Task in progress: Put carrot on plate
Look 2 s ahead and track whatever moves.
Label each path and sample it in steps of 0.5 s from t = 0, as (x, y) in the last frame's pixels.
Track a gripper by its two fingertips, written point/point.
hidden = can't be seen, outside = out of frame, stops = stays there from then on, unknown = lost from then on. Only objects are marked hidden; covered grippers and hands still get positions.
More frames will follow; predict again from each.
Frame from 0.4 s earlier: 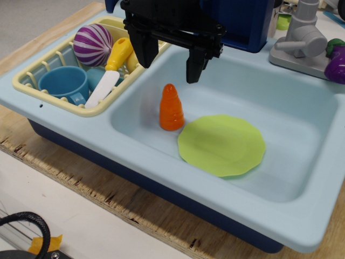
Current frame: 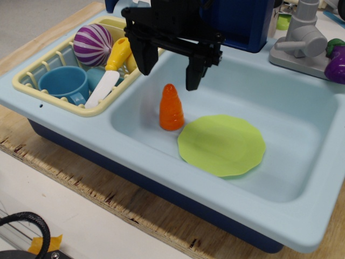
orange toy carrot: (171, 109) (171, 109) (171, 109) (170, 112) (174, 101)
black robot gripper: (147, 74)/(191, 90) (151, 89)/(194, 103) (153, 97)/(193, 110) (156, 104)/(185, 113) (163, 95)/(185, 103)

